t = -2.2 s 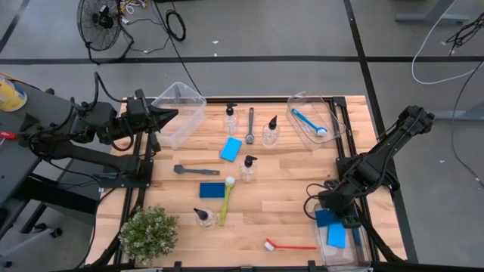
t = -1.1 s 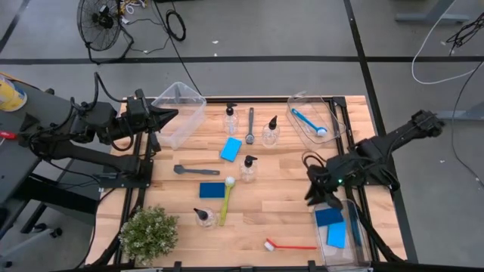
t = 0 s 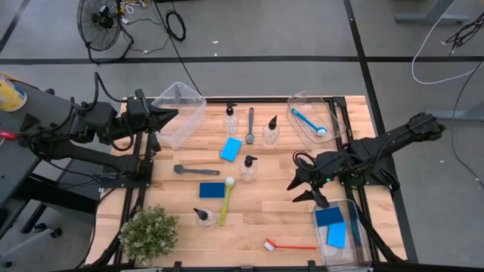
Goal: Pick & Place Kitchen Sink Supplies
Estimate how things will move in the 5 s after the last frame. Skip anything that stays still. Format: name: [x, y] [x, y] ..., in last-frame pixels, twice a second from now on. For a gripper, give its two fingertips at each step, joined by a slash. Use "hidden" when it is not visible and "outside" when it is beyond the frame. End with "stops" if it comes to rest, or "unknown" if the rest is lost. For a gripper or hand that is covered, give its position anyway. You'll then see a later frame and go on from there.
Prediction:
red dish brush: [290, 246] [290, 246] [290, 246] [290, 246] [290, 246] [290, 246] [290, 246] [290, 228] [300, 180] [312, 135] [319, 112]
robot's right gripper: [293, 202]/[288, 191] [293, 214]/[287, 202] [283, 237]/[278, 224] [283, 255]/[279, 242] [278, 254]/[276, 241] [280, 255]/[280, 244] [281, 249]/[281, 248] [276, 233]/[276, 233] [288, 179]/[288, 178] [302, 130]/[303, 130] [314, 99]/[315, 99]

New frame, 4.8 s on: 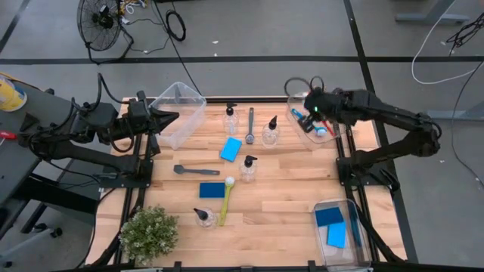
red dish brush: [318, 115] [320, 109] [315, 115] [310, 121] [306, 125] stops
robot's left gripper: [180, 114]/[180, 115] [180, 114]/[180, 115] [179, 111]/[179, 112] [177, 107]/[177, 108] [175, 101]/[175, 102] [186, 96]/[189, 100] [203, 100]/[209, 110] [212, 108]/[217, 117] [217, 113]/[222, 123] [217, 112]/[222, 122] [218, 100]/[225, 110]
robot's right gripper: [311, 108]/[312, 108] [312, 102]/[312, 101] [311, 105]/[313, 104] [304, 107]/[312, 101] [274, 100]/[277, 94] [267, 104]/[268, 95] [267, 112]/[268, 103] [268, 116]/[268, 107] [277, 117]/[279, 106] [276, 115]/[277, 104] [270, 111]/[272, 99]

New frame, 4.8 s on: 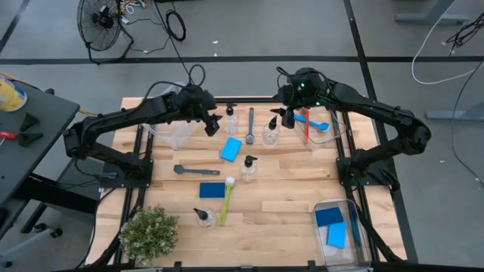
slim clear soap dispenser: [231, 120] [231, 120] [231, 120] [231, 120] [231, 119] [231, 94] [208, 58] [179, 74] [178, 91] [178, 104] [179, 108]
robot's left gripper: [217, 108]/[222, 116] [216, 96]/[225, 109] [224, 103]/[230, 118] [229, 105]/[235, 118] [231, 108]/[233, 113] [230, 86]/[234, 92] [206, 52]/[211, 59] [181, 66]/[186, 72] [181, 81]/[187, 86] [180, 90]/[186, 94] [180, 94]/[188, 98]

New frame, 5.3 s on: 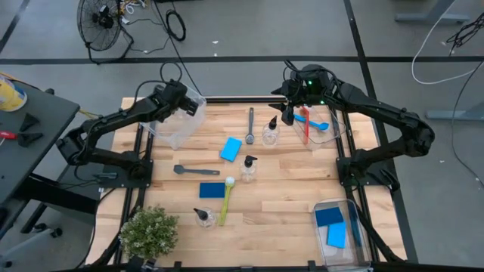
robot's left gripper: [179, 93]/[187, 97] [176, 91]/[187, 97] [174, 79]/[188, 87] [176, 62]/[190, 70] [196, 69]/[210, 79] [215, 90]/[225, 103] [219, 99]/[229, 113] stops
robot's right gripper: [269, 105]/[272, 94] [269, 105]/[272, 94] [269, 105]/[272, 94] [269, 105]/[272, 94] [269, 105]/[272, 94] [268, 114]/[268, 102] [269, 131]/[268, 120] [272, 142]/[270, 131] [275, 129]/[276, 117] [278, 133]/[275, 121] [276, 129]/[272, 117]

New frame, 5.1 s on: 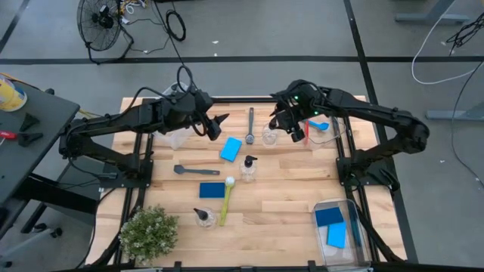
round clear soap dispenser: [271, 132] [271, 132] [271, 132] [271, 132] [270, 132] [269, 132] [269, 131] [266, 126] [256, 105] [239, 90] [219, 87]
robot's left gripper: [219, 100]/[228, 114] [217, 102]/[226, 116] [216, 104]/[225, 118] [216, 103]/[225, 117] [216, 103]/[225, 117] [216, 103]/[225, 117] [216, 102]/[225, 116] [212, 99]/[222, 112] [200, 86]/[211, 98] [189, 78]/[201, 89] [169, 75]/[183, 85]
robot's right gripper: [275, 128]/[271, 117] [271, 131]/[266, 121] [270, 128]/[267, 117] [283, 134]/[281, 123] [275, 131]/[277, 121] [268, 130]/[271, 120] [267, 126]/[270, 120] [266, 122]/[268, 116] [260, 99]/[262, 93] [243, 81]/[246, 74] [221, 78]/[223, 71]

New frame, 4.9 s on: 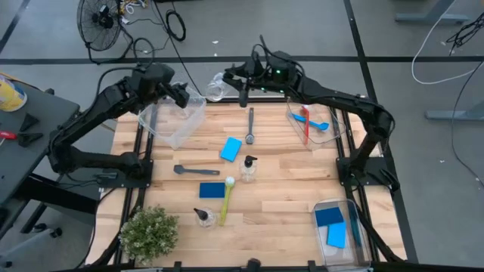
round clear soap dispenser: [220, 86] [215, 90] [210, 93] [215, 98] [227, 105] [235, 117] [237, 122] stops
robot's left gripper: [173, 75]/[187, 85] [160, 80]/[174, 89] [165, 80]/[179, 89] [184, 83]/[194, 94] [194, 84]/[203, 96] [193, 83]/[203, 95] [193, 83]/[203, 95] [194, 84]/[203, 96] [194, 84]/[203, 96] [194, 84]/[203, 96] [206, 91]/[215, 102]
robot's right gripper: [224, 78]/[226, 71] [215, 75]/[217, 69] [214, 74]/[216, 67] [219, 98]/[219, 92] [225, 101]/[226, 95] [231, 110]/[232, 104] [233, 114]/[235, 109] [234, 116]/[236, 110] [234, 117]/[236, 110] [234, 109]/[239, 97] [255, 95]/[261, 80]

